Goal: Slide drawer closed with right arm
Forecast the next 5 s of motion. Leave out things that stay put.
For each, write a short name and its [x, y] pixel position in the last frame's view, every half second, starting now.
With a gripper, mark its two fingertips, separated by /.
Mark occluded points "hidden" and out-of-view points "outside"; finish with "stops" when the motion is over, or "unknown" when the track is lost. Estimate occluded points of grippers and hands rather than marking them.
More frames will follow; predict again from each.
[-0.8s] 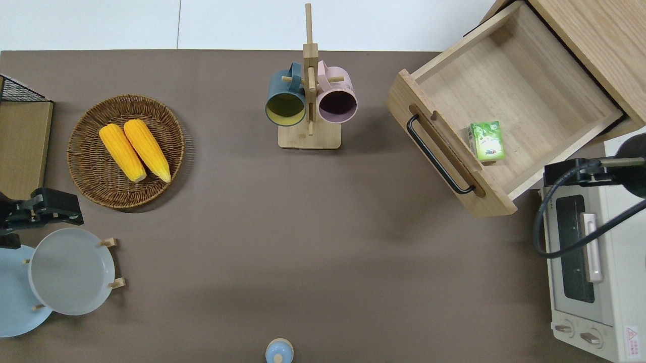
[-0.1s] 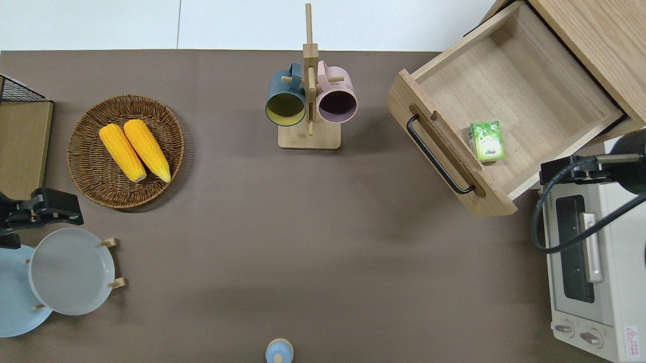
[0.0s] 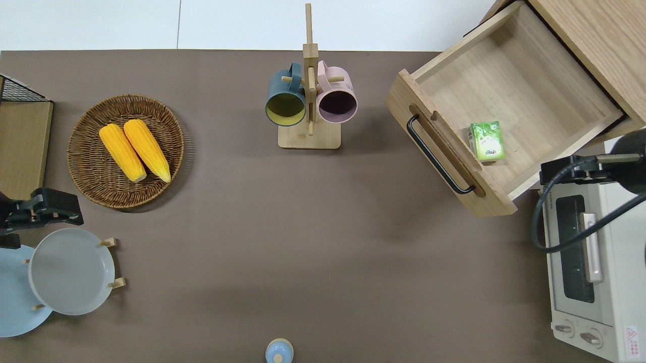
wooden drawer with black handle: [502, 111] [502, 111] [502, 111] [502, 111] [502, 111] [502, 111] [502, 111] [502, 111] [506, 108] [524, 95] [548, 78]
robot's right gripper: [597, 178]/[544, 179] [571, 189]/[563, 189] [542, 204]/[542, 203] [495, 219]/[494, 219] [444, 224]/[443, 224] [417, 219]/[417, 218] [407, 204]/[407, 204] [402, 184]/[402, 184] [410, 166]/[410, 166] [426, 148]/[426, 148] [453, 132]/[453, 132]

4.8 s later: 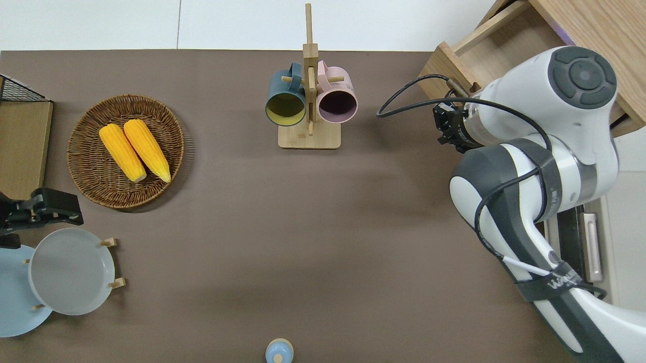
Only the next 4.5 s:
wooden drawer with black handle: [540, 84] [559, 70] [578, 57] [596, 44] [603, 39] stops
robot's right gripper: [442, 138]/[442, 138] [467, 121]/[467, 120] [488, 105]/[487, 105] [510, 93]/[510, 93] [510, 93]/[509, 92] [508, 93]/[505, 90] [504, 129]/[479, 116] [557, 150]/[506, 149] [578, 177]/[524, 181] [581, 180]/[527, 186]

